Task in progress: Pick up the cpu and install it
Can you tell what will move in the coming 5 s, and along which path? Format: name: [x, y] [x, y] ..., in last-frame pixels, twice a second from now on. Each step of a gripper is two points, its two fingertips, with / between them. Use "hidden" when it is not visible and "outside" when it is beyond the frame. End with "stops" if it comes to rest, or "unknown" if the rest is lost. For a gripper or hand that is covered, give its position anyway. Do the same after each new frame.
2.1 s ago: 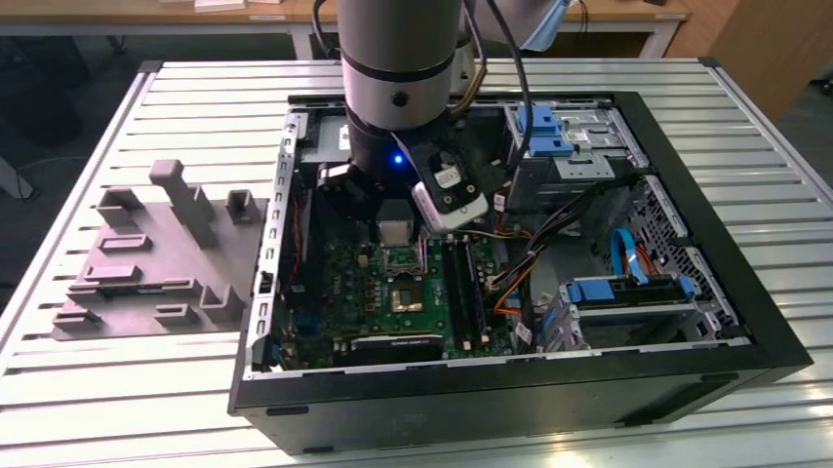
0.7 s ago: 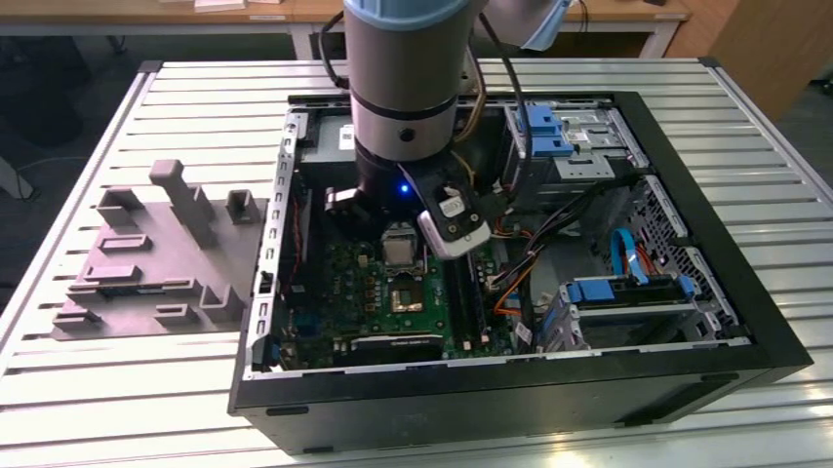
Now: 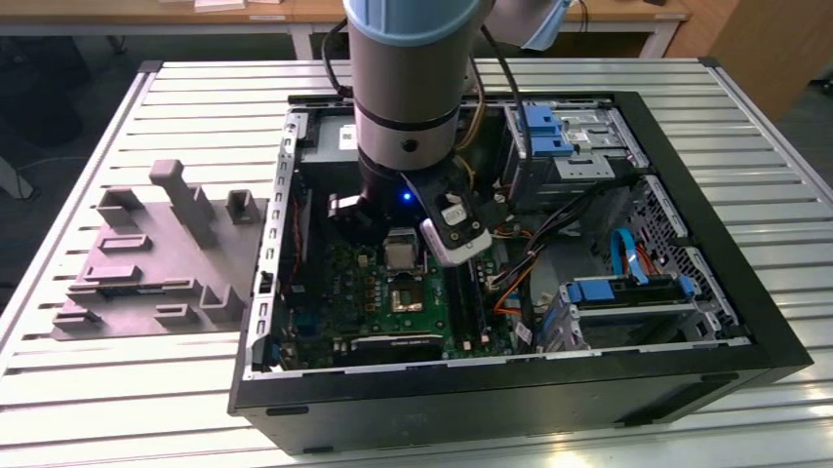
silver square CPU: [401, 256] [401, 256] [401, 258] [401, 261] [401, 265] [402, 269] [404, 275] stops
gripper: [422, 262]/[388, 263] [422, 262]/[389, 264] [422, 262]/[389, 264] [422, 265]/[389, 267] [422, 270]/[389, 272] [423, 275]/[390, 277] [425, 280]/[393, 282] stops

